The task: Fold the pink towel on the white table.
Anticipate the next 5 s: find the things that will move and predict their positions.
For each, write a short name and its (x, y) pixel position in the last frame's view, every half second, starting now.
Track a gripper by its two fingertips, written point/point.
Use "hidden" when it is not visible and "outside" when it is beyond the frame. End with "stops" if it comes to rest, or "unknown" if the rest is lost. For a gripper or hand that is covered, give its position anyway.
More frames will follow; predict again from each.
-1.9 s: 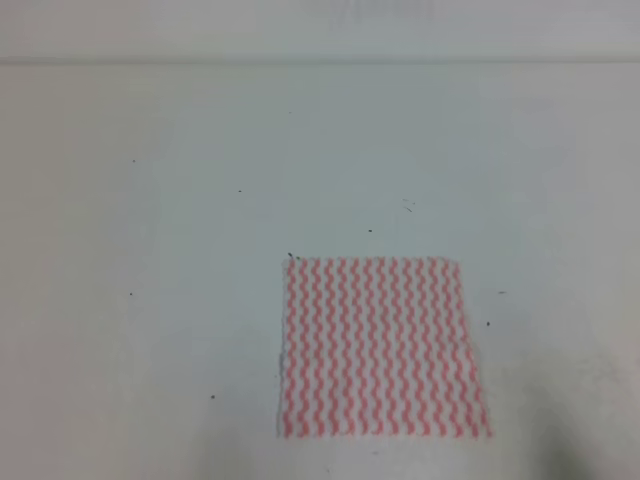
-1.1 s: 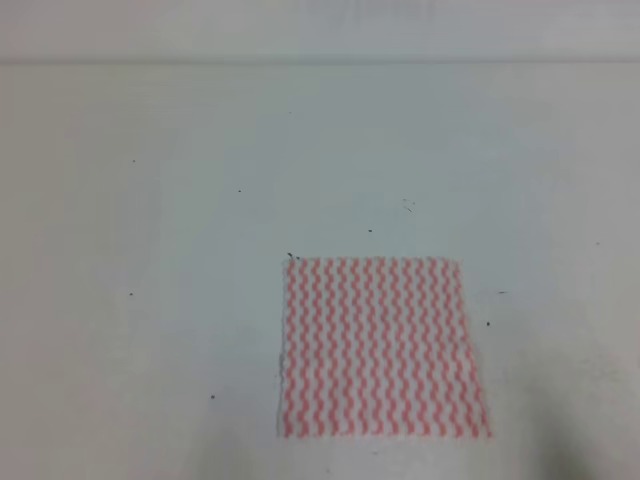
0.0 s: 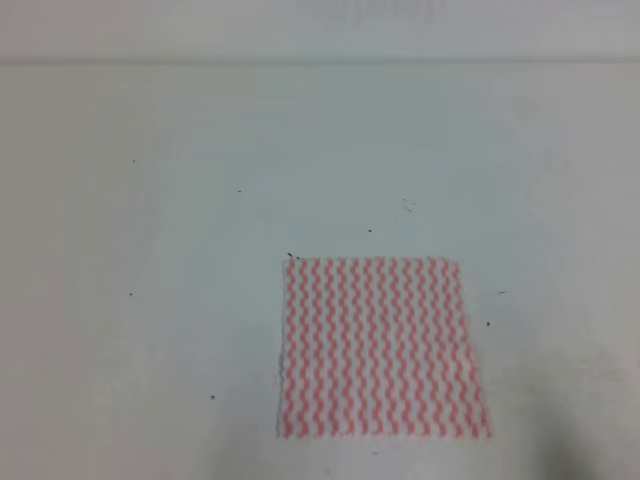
robot's left gripper: outside outside outside outside outside outside (91, 294)/(92, 294) (186, 306)/(187, 306) (221, 316)/(221, 316) (225, 319)/(225, 319) (225, 321)/(225, 321)
robot's right gripper: outside outside outside outside outside outside outside (592, 347)/(592, 347) (496, 369)/(496, 369) (482, 406)/(491, 408) (464, 433)/(506, 451)

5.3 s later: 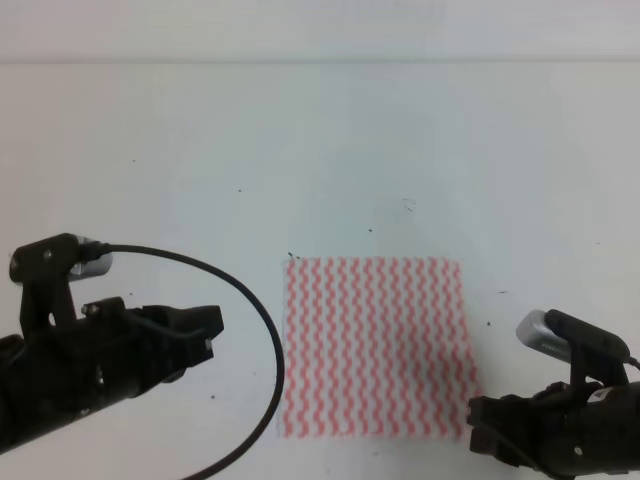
pink zigzag towel: (380, 349) (380, 349) (380, 349) (379, 347) (374, 338) (369, 330) stops
robot's left gripper: (225, 321)/(225, 321) (229, 327)/(229, 327) (234, 331)/(234, 331) (238, 338)/(238, 338) (240, 347)/(240, 347) (271, 376)/(271, 376) (284, 401)/(301, 437) (285, 372)/(318, 465) (290, 363)/(327, 451) (292, 385)/(322, 471) (285, 407)/(297, 438)
robot's right gripper: (465, 437)/(509, 457) (465, 438)/(508, 459) (457, 441)/(493, 457) (474, 452)/(477, 453) (460, 378)/(460, 378) (443, 332)/(443, 332) (436, 318)/(437, 318) (435, 315)/(435, 315) (433, 319)/(433, 319) stops

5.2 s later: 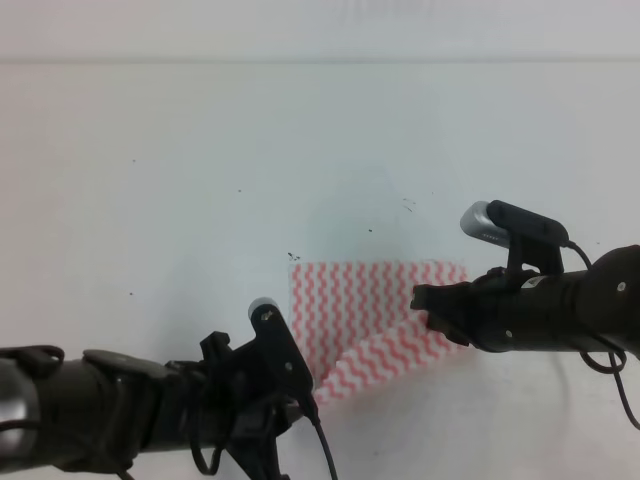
pink zigzag towel: (369, 325) (374, 319) (378, 314) (382, 308) (382, 307) (383, 306) (384, 305) (385, 304) stops
robot's left gripper: (288, 410)/(293, 422) (303, 366)/(303, 367) (305, 335)/(305, 336) (312, 313)/(312, 314) (308, 316)/(308, 316) (306, 305)/(306, 306) (310, 292)/(310, 292) (309, 294)/(310, 295) (311, 295)/(311, 295) (311, 289)/(311, 289) (317, 281)/(317, 282)
robot's right gripper: (433, 321)/(434, 321) (434, 321)/(434, 321) (437, 311)/(438, 312) (449, 301)/(449, 301) (456, 301)/(456, 301) (457, 300)/(457, 300) (462, 292)/(463, 292) (455, 288)/(455, 288) (450, 294)/(450, 294) (450, 280)/(450, 280) (457, 279)/(457, 279)

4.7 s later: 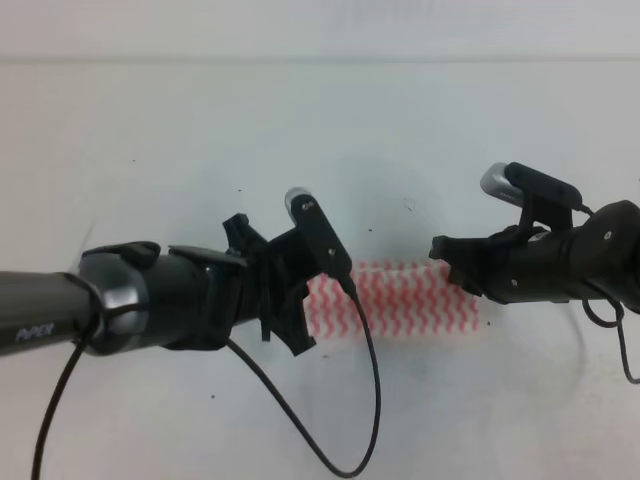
robot's left gripper: (315, 283)/(315, 283) (315, 284)/(315, 284) (312, 283)/(312, 283) (309, 273)/(319, 295) (297, 204)/(328, 258) (348, 241)/(355, 250) (360, 297)/(361, 298) (374, 302)/(375, 303) (395, 292)/(395, 293) (404, 290)/(404, 290) (404, 289)/(404, 289)
robot's right gripper: (454, 277)/(455, 277) (455, 281)/(455, 281) (450, 280)/(450, 280) (449, 280)/(449, 280) (449, 280)/(449, 280) (449, 281)/(449, 281) (448, 282)/(449, 282) (448, 281)/(448, 281) (448, 281)/(448, 281) (447, 281)/(448, 281) (447, 266)/(459, 272)

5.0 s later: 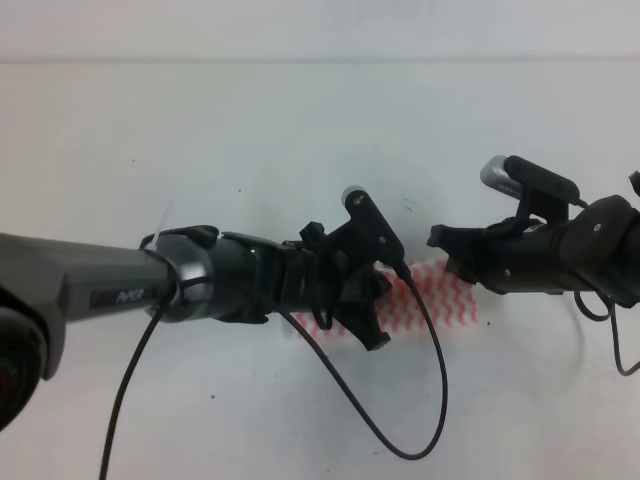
robot's left gripper: (404, 289)/(404, 289) (404, 284)/(404, 284) (376, 260)/(377, 261) (362, 293)/(363, 293) (362, 278)/(363, 278) (352, 271)/(353, 271) (343, 302)/(344, 303) (345, 299)/(345, 299) (358, 296)/(359, 296) (357, 310)/(358, 310) (355, 280)/(355, 280)
robot's right gripper: (446, 264)/(461, 271) (440, 242)/(476, 259) (425, 237)/(436, 241) (444, 251)/(444, 251) (443, 233)/(443, 233) (429, 257)/(430, 257) (446, 306)/(446, 306) (453, 305)/(453, 305) (428, 306)/(428, 306) (432, 334)/(432, 334) (435, 311)/(435, 311)

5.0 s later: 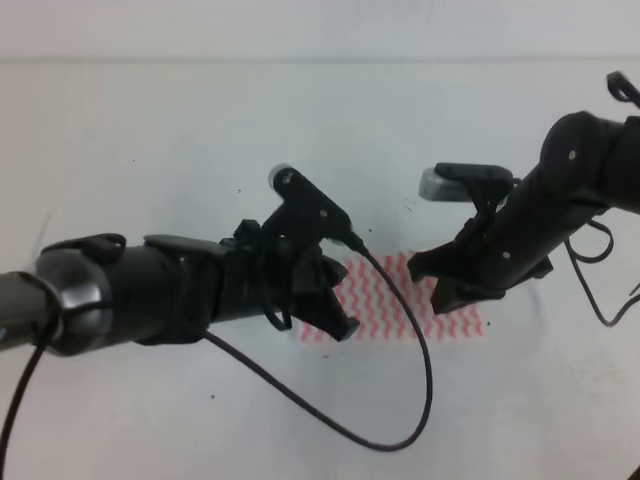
robot's left gripper: (356, 282)/(356, 282) (348, 299)/(348, 300) (337, 329)/(337, 329) (340, 324)/(340, 324) (342, 340)/(342, 341) (336, 295)/(336, 296) (335, 282)/(336, 282) (342, 299)/(342, 299) (340, 303)/(340, 303) (341, 304)/(341, 304) (336, 312)/(337, 312)
robot's right gripper: (435, 313)/(435, 313) (435, 300)/(435, 300) (435, 301)/(435, 301) (434, 298)/(434, 298) (433, 297)/(433, 297) (437, 287)/(447, 288) (445, 273)/(485, 281) (446, 270)/(488, 280) (446, 288)/(487, 300) (444, 289)/(485, 301) (443, 293)/(484, 305)

